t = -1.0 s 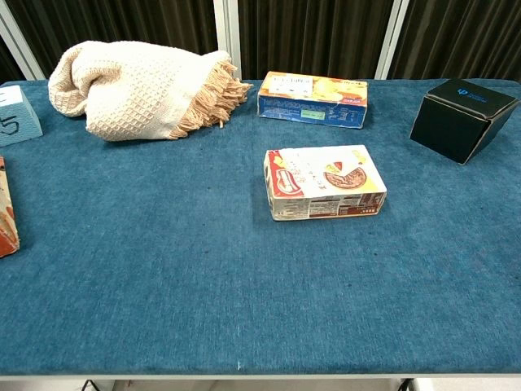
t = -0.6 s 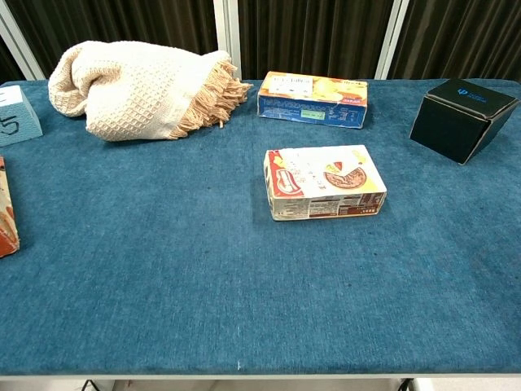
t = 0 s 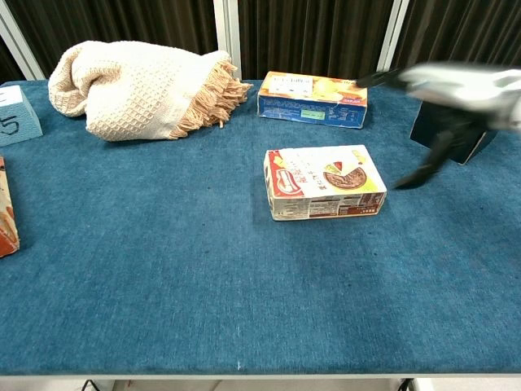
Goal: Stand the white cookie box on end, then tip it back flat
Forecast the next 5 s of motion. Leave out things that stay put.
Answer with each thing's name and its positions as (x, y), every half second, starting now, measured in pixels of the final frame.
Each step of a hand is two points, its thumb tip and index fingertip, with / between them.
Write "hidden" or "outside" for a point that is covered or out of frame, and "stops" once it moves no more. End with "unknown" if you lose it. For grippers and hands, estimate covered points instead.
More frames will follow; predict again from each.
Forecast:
white cookie box: (323, 182) (323, 182) (323, 182) (327, 143) (329, 129) (329, 138) (345, 147) (346, 147) (349, 147) (347, 146) (342, 137)
robot hand: (395, 187)/(356, 83) (304, 214)/(265, 136) (296, 216)/(269, 152) (296, 152)/(298, 87) (308, 124)/(322, 62) (319, 134)/(332, 70) (350, 153)/(358, 70) (398, 155)/(388, 56) (387, 132)/(371, 35) (348, 139)/(334, 63) (327, 130)/(318, 82)

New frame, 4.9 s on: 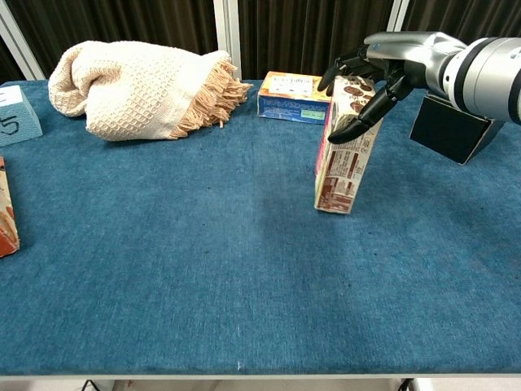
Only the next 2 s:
white cookie box: (346, 143) (327, 112) (307, 132) (304, 159) (317, 175)
robot hand: (329, 139)/(318, 89) (322, 93)/(317, 55) (315, 117)/(312, 78) (329, 164)/(335, 86) (388, 175)/(381, 95)

